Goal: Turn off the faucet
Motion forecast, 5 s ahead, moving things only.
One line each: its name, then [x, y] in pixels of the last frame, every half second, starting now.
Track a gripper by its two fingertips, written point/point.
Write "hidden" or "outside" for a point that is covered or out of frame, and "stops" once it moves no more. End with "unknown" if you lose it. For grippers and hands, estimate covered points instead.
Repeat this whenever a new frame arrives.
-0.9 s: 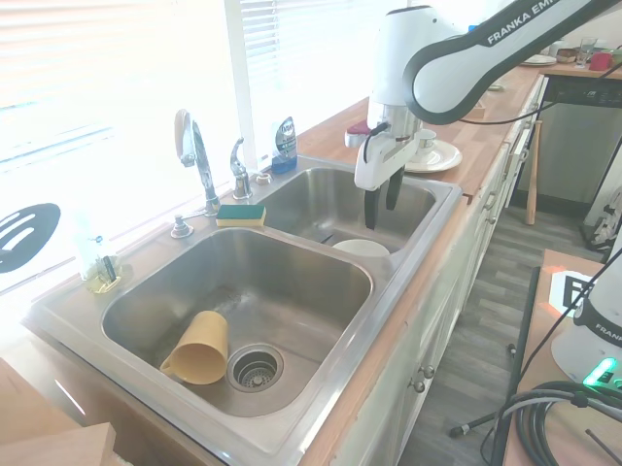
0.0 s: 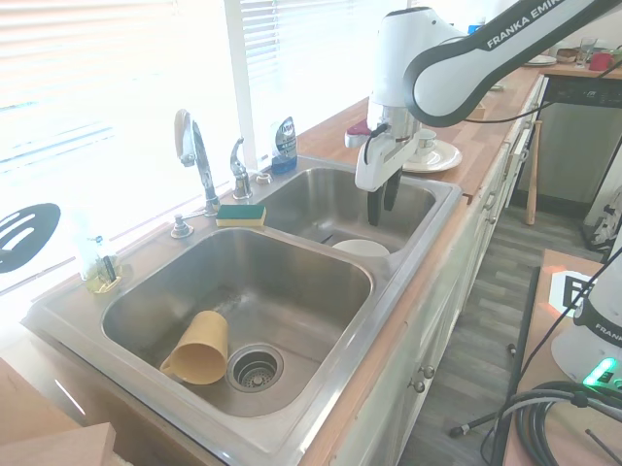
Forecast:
chrome faucet lever handle: [237, 157] [237, 157] [237, 157] [237, 157] [237, 157] [237, 157] [239, 159] [246, 162] stops
robot gripper: [373, 226]/[388, 211] [371, 216]/[378, 211] [327, 192]/[330, 190] [269, 165]/[272, 163] [241, 137]/[244, 135] [233, 138]/[236, 136] [237, 148]/[240, 146] [244, 156]/[247, 154] [257, 156]/[260, 154] [302, 169]/[305, 167] [360, 190]/[363, 188]

